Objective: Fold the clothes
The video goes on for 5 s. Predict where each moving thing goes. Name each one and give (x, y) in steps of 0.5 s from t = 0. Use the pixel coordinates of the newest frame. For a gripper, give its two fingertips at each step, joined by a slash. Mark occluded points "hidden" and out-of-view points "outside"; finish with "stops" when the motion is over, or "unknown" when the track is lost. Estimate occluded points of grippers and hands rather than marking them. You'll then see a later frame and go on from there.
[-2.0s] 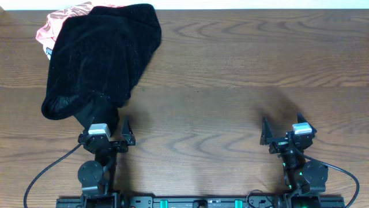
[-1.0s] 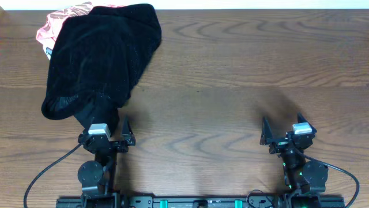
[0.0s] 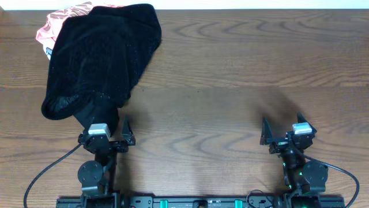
black buttoned skirt: (99, 58) (99, 58) (99, 58) (99, 58) (99, 58) (99, 58) (100, 58) (110, 53) (151, 42) (197, 49) (216, 55)
robot's left gripper: (96, 118)/(126, 116) (96, 118)/(126, 116) (103, 117)/(132, 117) (97, 95)/(127, 90) (99, 90)/(127, 84) (81, 80)/(111, 74) (98, 88)/(109, 87) (105, 71)/(107, 70) (143, 14)/(145, 14) (211, 23)/(213, 24) (206, 30)/(227, 33)
robot's right gripper: (265, 118)/(297, 114) (266, 118)/(297, 114) (264, 116)/(296, 110) (253, 90)/(281, 80) (238, 71)/(258, 63) (212, 87)/(232, 77) (215, 85)/(237, 76) (222, 84)/(243, 76) (242, 75)/(264, 70) (268, 78)/(294, 74) (259, 83)/(283, 75)

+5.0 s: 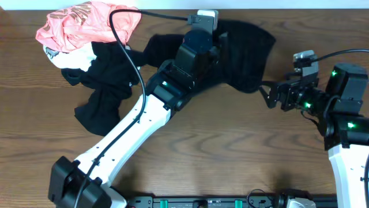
black buttoned skirt: (216, 55) (216, 68) (216, 68) (216, 68) (216, 68) (216, 68) (216, 68) (216, 67) (215, 67) (211, 66) (215, 64)
robot's left gripper: (206, 30)/(227, 33) (181, 72)/(207, 78) (202, 105)/(222, 111) (213, 119)/(230, 126) (219, 112)/(236, 119) (212, 111)/(227, 117) (215, 108)/(215, 108) (211, 108)/(212, 108) (204, 103)/(205, 103) (196, 102)/(196, 103) (167, 59)/(168, 59)
robot's right gripper: (259, 83)/(283, 75) (242, 94)/(266, 83) (239, 104)/(262, 99) (245, 96)/(271, 97) (246, 92)/(271, 94) (245, 90)/(269, 89) (245, 90)/(269, 89) (251, 89)/(275, 88) (253, 92)/(273, 93) (261, 93)/(261, 93) (278, 49)/(278, 49)

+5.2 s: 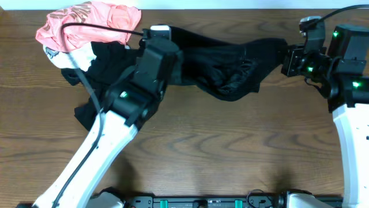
black buttoned skirt: (217, 64) (236, 67) (277, 80) (313, 90) (308, 78) (283, 57) (246, 39) (249, 67) (248, 71) stops
robot's left gripper: (164, 53)/(165, 53) (159, 48)/(160, 48) (130, 28)/(131, 28) (88, 41)/(89, 41) (155, 56)/(156, 56) (151, 57)/(152, 57) (161, 61)/(162, 61) (173, 66)/(174, 66) (222, 91)/(222, 91) (251, 106)/(252, 106) (263, 92)/(264, 92)
robot's right gripper: (281, 49)/(281, 49) (300, 36)/(301, 36) (342, 26)/(342, 26) outside (361, 21)/(361, 21) outside outside (312, 20)/(312, 21) (311, 25)/(311, 25) (317, 28)/(317, 28) (316, 28)/(317, 29)

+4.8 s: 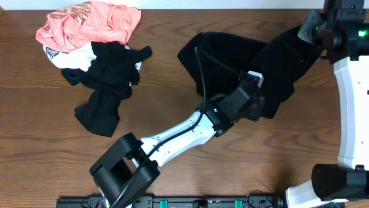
black buttoned skirt: (249, 71) (249, 71) (249, 71) (249, 71) (249, 71) (249, 70) (247, 67) (245, 64) stops
robot's left gripper: (257, 98)/(258, 98) (267, 99)/(267, 99) (278, 107)/(278, 107) (270, 103)/(288, 110) (272, 95)/(292, 113) (267, 95)/(278, 106) (243, 91)/(243, 91) (212, 87)/(213, 87) (228, 91)/(233, 94) (254, 104)/(262, 115) (249, 92)/(266, 108)

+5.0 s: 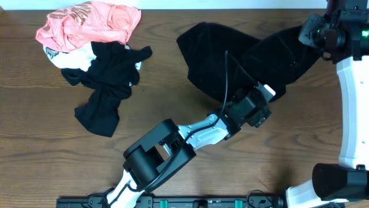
black buttoned skirt: (245, 64) (244, 62) (243, 57) (237, 60) (224, 69) (237, 64) (219, 78) (227, 29) (224, 35) (219, 67) (218, 71)
robot's left gripper: (249, 92)/(266, 108) (242, 93)/(247, 97) (216, 89)/(217, 89) (178, 56)/(179, 56) (164, 48)/(165, 48) (153, 32)/(154, 32) (145, 29)/(146, 29) outside (161, 32)/(162, 32) (161, 85)/(162, 85) (147, 94)/(160, 96)
robot's right gripper: (313, 32)/(315, 33) (313, 32)/(314, 33) (309, 34)/(310, 34) (295, 41)/(295, 41) (287, 44)/(287, 44) (312, 32)/(313, 32) (312, 23)/(313, 23) outside (280, 23)/(280, 23) (273, 74)/(273, 74) (276, 84)/(284, 84)

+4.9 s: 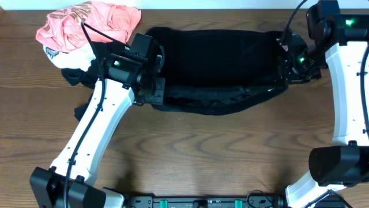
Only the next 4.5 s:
black buttoned skirt: (218, 69) (219, 78) (219, 87) (220, 92) stops
robot's left gripper: (147, 94)/(161, 96) (145, 96)/(159, 97) (149, 89)/(163, 90) (162, 79)/(180, 85) (165, 85)/(182, 90) (168, 87)/(184, 93) (172, 70)/(188, 81) (168, 55)/(177, 59) (168, 59)/(171, 60) (159, 62)/(160, 62)
robot's right gripper: (276, 82)/(281, 82) (272, 85)/(289, 84) (267, 65)/(285, 65) (275, 65)/(293, 69) (279, 84)/(294, 90) (276, 81)/(294, 88) (251, 92)/(265, 94) (230, 106)/(230, 106) (227, 127)/(227, 127) (231, 134)/(231, 134)

